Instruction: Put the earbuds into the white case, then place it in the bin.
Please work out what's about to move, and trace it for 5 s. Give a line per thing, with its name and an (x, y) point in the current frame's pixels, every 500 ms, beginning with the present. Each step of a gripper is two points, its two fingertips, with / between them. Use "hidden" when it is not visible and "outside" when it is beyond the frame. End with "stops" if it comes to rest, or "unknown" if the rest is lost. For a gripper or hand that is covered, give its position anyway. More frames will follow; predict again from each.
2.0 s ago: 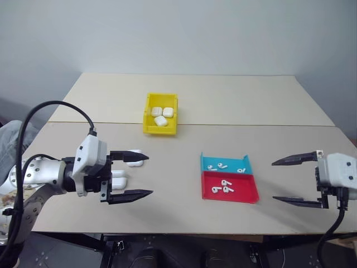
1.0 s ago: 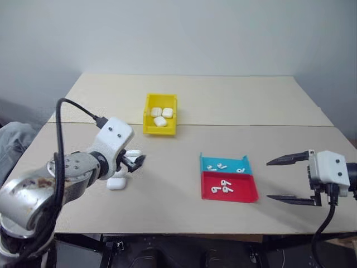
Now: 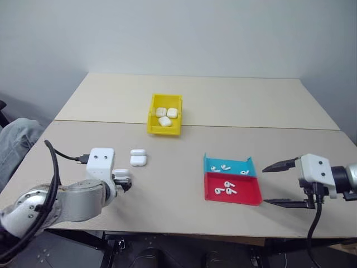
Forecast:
white earbud case: (118, 180) (118, 180) (118, 180) (119, 180) (121, 179) (122, 168) (162, 144) (179, 157) (173, 172) (167, 187) (168, 191)
left gripper: (107, 185)/(129, 186) (110, 184)/(132, 185) (111, 184)/(133, 184) (111, 183)/(133, 184) (112, 182)/(131, 183) (113, 171)/(131, 172) (155, 139)/(171, 153) (172, 148)/(187, 168) (168, 162)/(181, 184) (163, 175)/(175, 200) (164, 180)/(175, 203)
right gripper: (262, 171)/(263, 200) (264, 172)/(265, 202) (264, 173)/(264, 202) (265, 173)/(264, 203) (265, 173)/(264, 203) (266, 172)/(265, 201) (259, 164)/(261, 195) (241, 166)/(248, 194) (229, 172)/(234, 194) (216, 178)/(221, 195) (212, 182)/(217, 195)

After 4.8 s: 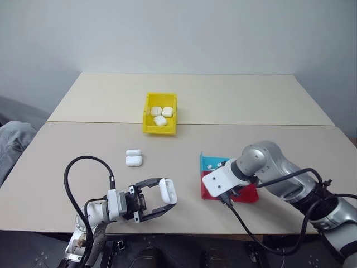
white earbud case: (168, 192) (168, 190) (168, 190) (168, 188) (169, 186) (175, 173) (185, 162) (190, 157) (188, 161) (178, 171) (171, 182)
white earbud: hidden hidden hidden hidden hidden (211, 167) (214, 137) (205, 135) (192, 149) (181, 163) (173, 175)
left gripper: (164, 180)/(176, 204) (164, 179)/(175, 203) (164, 179)/(175, 202) (164, 177)/(175, 200) (165, 175)/(176, 198) (170, 162)/(184, 187) (181, 151)/(196, 180) (186, 146)/(201, 177) (183, 150)/(198, 179) (175, 160)/(186, 187) (168, 171)/(178, 196)
right gripper: (213, 181)/(218, 195) (212, 183)/(216, 195) (213, 186)/(215, 193) (213, 185)/(215, 192) (213, 185)/(215, 191) (209, 163)/(210, 171) (210, 131)/(210, 143) (201, 129)/(200, 141) (198, 136)/(196, 150) (214, 133)/(213, 151) (220, 140)/(221, 157)

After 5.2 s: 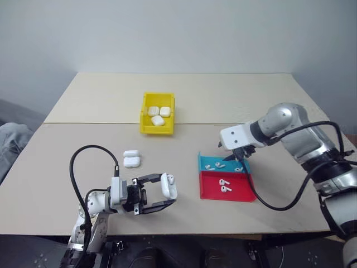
white earbud case: (169, 186) (167, 188) (166, 188) (166, 185) (166, 184) (166, 185) (175, 162) (194, 151) (195, 149) stops
white earbud: (171, 180) (168, 181) (167, 180) (168, 178) (168, 177) (167, 178) (175, 155) (196, 144) (198, 142) (198, 143) (199, 145)
white earbud: (219, 165) (219, 165) (219, 165) (219, 165) (219, 165) (218, 165) (216, 132) (221, 127) (206, 149) (201, 153) (201, 156)
left gripper: (165, 176)/(176, 200) (163, 177)/(175, 200) (162, 177)/(173, 200) (162, 175)/(173, 197) (162, 174)/(173, 196) (162, 174)/(173, 197) (168, 154)/(185, 176) (188, 142)/(204, 168) (190, 142)/(206, 167) stops
right gripper: (219, 146)/(223, 160) (215, 157)/(220, 166) (215, 161)/(218, 168) (215, 162)/(218, 168) (215, 162)/(218, 167) (216, 162)/(218, 167) (216, 128)/(216, 135) (220, 121)/(215, 133) (208, 142)/(202, 155) (201, 146)/(197, 160) (202, 142)/(199, 157)

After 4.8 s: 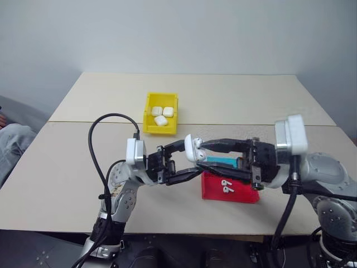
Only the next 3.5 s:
white earbud case: (196, 150) (197, 154) (200, 156) (200, 156) (187, 113) (175, 68) hidden (167, 123)
left gripper: (190, 143)/(206, 167) (192, 146)/(207, 170) (194, 146)/(209, 171) (194, 146)/(206, 170) (181, 108)/(194, 122) (163, 93)/(179, 95) (165, 111)/(181, 119) (171, 115)/(184, 135)
right gripper: (200, 145)/(196, 163) (204, 136)/(202, 148) (192, 145)/(191, 151) (190, 154)/(190, 157) (203, 148)/(203, 150) (212, 142)/(212, 145) (220, 149)/(220, 151) (240, 156)/(240, 159)

